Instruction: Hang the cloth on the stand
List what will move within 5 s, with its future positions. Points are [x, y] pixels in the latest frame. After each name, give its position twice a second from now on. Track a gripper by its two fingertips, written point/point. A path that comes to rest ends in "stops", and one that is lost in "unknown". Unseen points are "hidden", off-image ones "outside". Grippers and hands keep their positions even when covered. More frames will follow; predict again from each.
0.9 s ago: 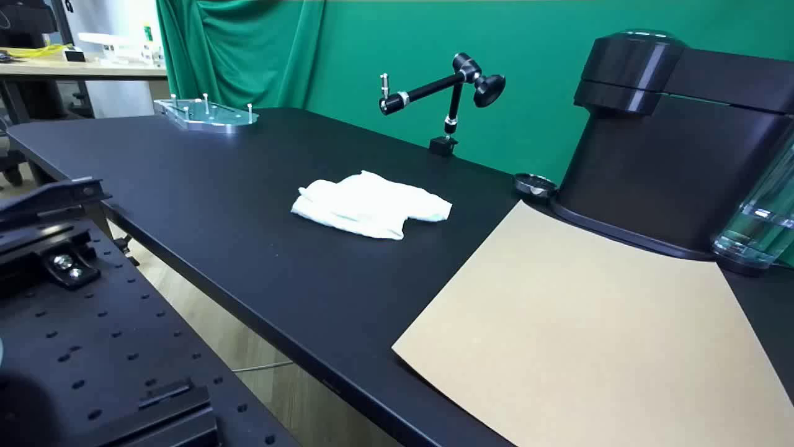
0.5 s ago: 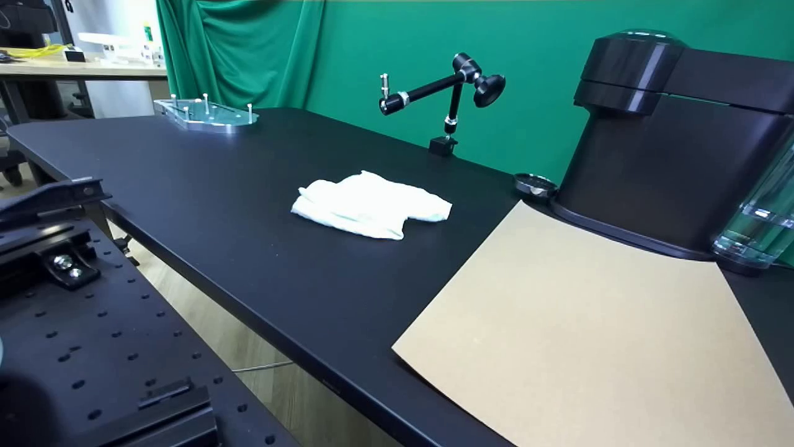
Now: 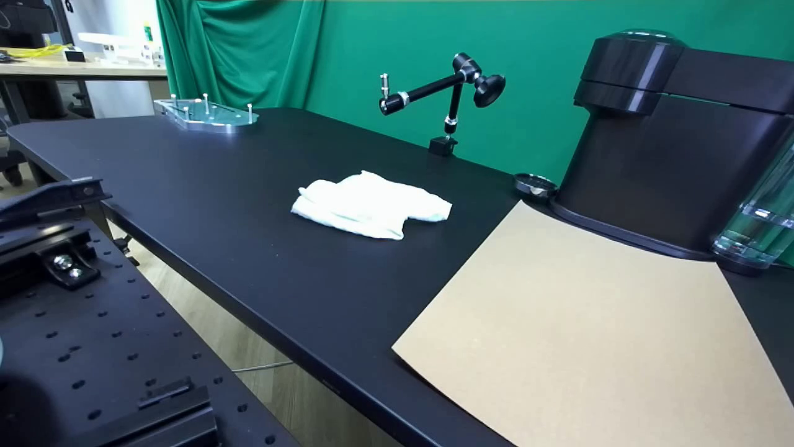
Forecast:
white cloth: [370, 205] [370, 205] [370, 205] [370, 205] [370, 205] [370, 205] [370, 205] [370, 204] [372, 202] [375, 200] [388, 169]
robot gripper: outside outside [362, 26]/[434, 10] [352, 39]/[422, 41] [367, 72]/[438, 76] [365, 108]/[430, 117] [363, 144]/[422, 157] [364, 172]/[414, 188] [376, 171]/[404, 179] [389, 169]/[394, 171] [408, 107]/[413, 107]

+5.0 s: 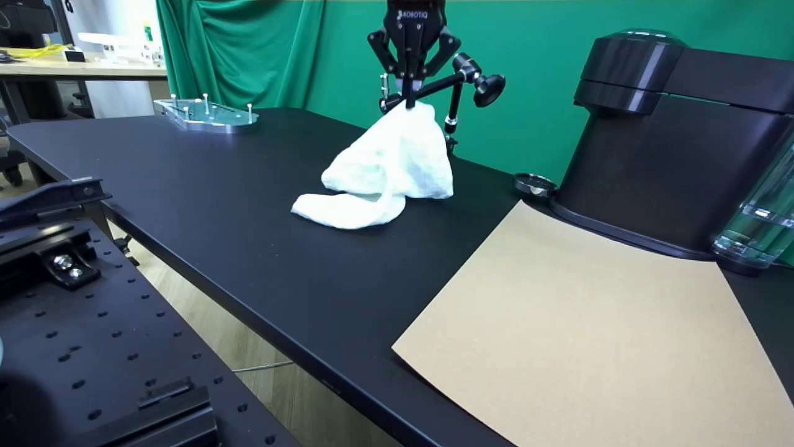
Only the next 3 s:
white cloth: [388, 169] [403, 97] [395, 72] [388, 73] [378, 89] [368, 105] [360, 119]
robot gripper: [408, 107]/[413, 107] [419, 8]/[422, 8] outside outside outside outside [344, 4]/[357, 1]

